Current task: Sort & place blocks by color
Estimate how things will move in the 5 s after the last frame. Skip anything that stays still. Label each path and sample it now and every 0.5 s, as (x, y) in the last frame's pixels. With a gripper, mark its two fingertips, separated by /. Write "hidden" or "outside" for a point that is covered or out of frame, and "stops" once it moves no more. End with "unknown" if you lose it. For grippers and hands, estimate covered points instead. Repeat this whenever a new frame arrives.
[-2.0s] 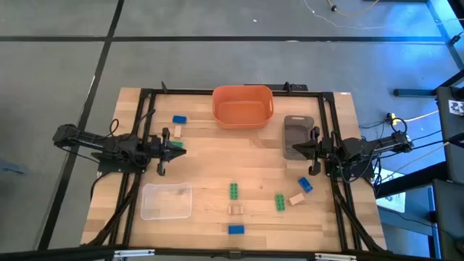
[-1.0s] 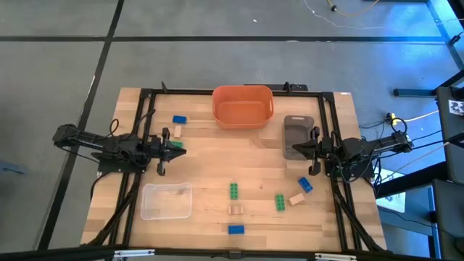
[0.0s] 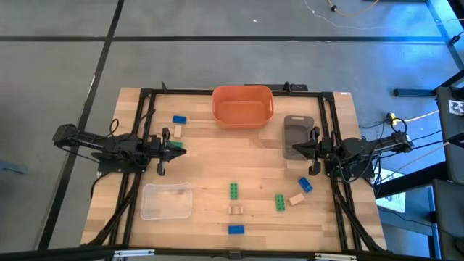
robot's left gripper: (187, 152)/(187, 153) (187, 152)/(187, 153) (187, 152)/(187, 153) (187, 152)/(187, 153) (187, 152)/(187, 153) (187, 152)/(187, 153) (187, 152)/(187, 153) (187, 152)/(187, 153) (187, 152)/(187, 153) (186, 150)/(186, 151) (182, 129)/(183, 133)

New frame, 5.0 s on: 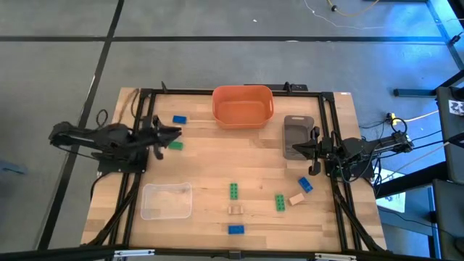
wooden block: (178, 131) hidden (178, 131) (178, 131) hidden hidden (184, 118) (190, 107) (197, 114) (199, 119) (200, 122)
robot's left gripper: (182, 129)/(183, 133) (173, 120)/(183, 127) (167, 124)/(179, 126) (171, 127)/(183, 130) (173, 133)/(183, 135) (176, 135)/(180, 137) (181, 117)/(184, 119) (192, 107)/(193, 111) (199, 115)/(200, 119) (200, 119)/(201, 124) (201, 121)/(201, 126)
robot's right gripper: (292, 146)/(292, 146) (292, 146)/(292, 146) (292, 146)/(292, 146) (292, 146)/(292, 146) (292, 146)/(292, 146) (292, 146)/(292, 146) (292, 146)/(292, 146) (292, 146)/(292, 146) (292, 146)/(292, 146) (320, 124)/(319, 124) (303, 126)/(303, 126)

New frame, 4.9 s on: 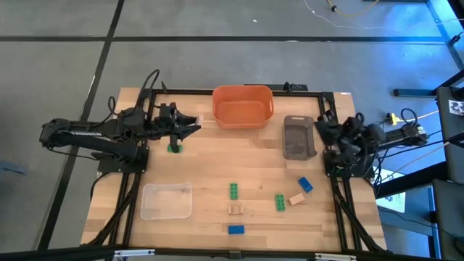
wooden block: (199, 121) (200, 123) (216, 130) (230, 136) (240, 139) (258, 134) (277, 129) hidden hidden (299, 144) (299, 144)
robot's left gripper: (201, 121)/(201, 126) (201, 123)/(201, 128) (206, 126)/(206, 131) (237, 139)/(238, 144) (240, 141)/(240, 146) (239, 141)/(240, 146) (212, 117)/(214, 126) (195, 103)/(198, 112) (194, 102)/(198, 111) (194, 102)/(198, 111) (196, 106)/(199, 116)
robot's right gripper: (313, 124)/(312, 124) (278, 133)/(278, 132) (271, 137)/(273, 127) (242, 143)/(244, 132) (237, 144)/(238, 135) (236, 142)/(237, 137) (266, 135)/(268, 130) (290, 128)/(294, 124) (296, 140)/(301, 137) (294, 142)/(301, 138) (291, 138)/(297, 132)

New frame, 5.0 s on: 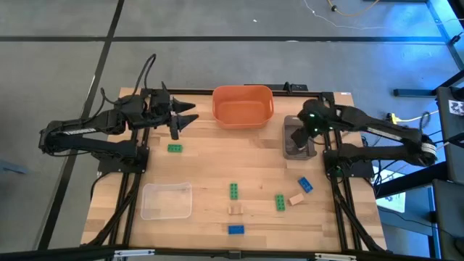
wooden block: (297, 199) (297, 199) (297, 199) hidden hidden hidden hidden hidden (261, 141) (259, 127) (259, 127)
robot's left gripper: (196, 106)/(199, 116) (197, 110)/(199, 120) (197, 109)/(199, 119) (196, 108)/(199, 118) (196, 108)/(199, 118) (196, 108)/(199, 118) (196, 106)/(199, 117) (196, 106)/(199, 116) (200, 111)/(202, 122) (219, 119)/(219, 130) (220, 118)/(220, 129)
robot's right gripper: (291, 138)/(297, 132) (285, 130)/(285, 124) (288, 162)/(288, 154) (306, 204)/(304, 191) (296, 209)/(292, 197) (298, 207)/(295, 195) (300, 202)/(298, 196) (277, 182)/(278, 177) (256, 144)/(257, 139) (253, 129)/(254, 124) (253, 132)/(254, 126)

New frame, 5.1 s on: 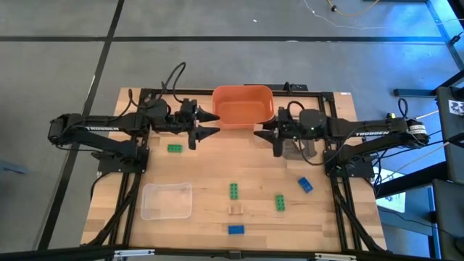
wooden block: (260, 128) hidden hidden (303, 132) (303, 132) hidden (303, 132) stops
robot's left gripper: (220, 118)/(220, 129) (219, 115)/(221, 126) (219, 114)/(221, 124) (219, 114)/(221, 125) (220, 118)/(220, 128) (219, 117)/(219, 128) (216, 110)/(218, 119) stops
robot's right gripper: (254, 131)/(256, 125) (296, 127)/(301, 124) (296, 131)/(301, 130) (291, 126)/(301, 121) (269, 130)/(269, 121) (265, 144)/(263, 134) (253, 205)/(247, 190) (244, 219)/(240, 204) (237, 218)/(236, 204) (238, 217)/(238, 204) (243, 211)/(243, 205)

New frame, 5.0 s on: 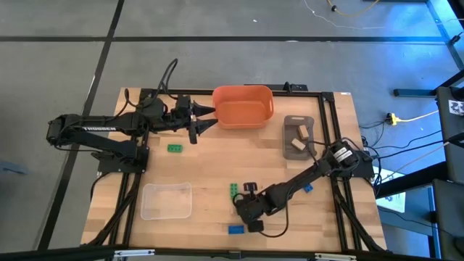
wooden block: hidden hidden (264, 142) (265, 120) hidden hidden hidden (298, 134) stops
robot's left gripper: (216, 110)/(218, 120) (215, 107)/(218, 117) (216, 110)/(218, 120) (217, 113)/(218, 123) (217, 114)/(218, 125) (217, 115)/(218, 126) (217, 115)/(218, 126) (217, 118)/(218, 129) (214, 115)/(217, 124) (183, 116)/(188, 125) (185, 114)/(182, 125)
robot's right gripper: (243, 211)/(243, 205) (271, 195)/(271, 189) (263, 156)/(263, 150) (262, 128)/(265, 123) (296, 130)/(301, 127) (298, 141)/(303, 141) (295, 141)/(308, 142) (280, 137)/(288, 129) (279, 139)/(279, 124) (274, 141)/(275, 127) (268, 141)/(271, 128)

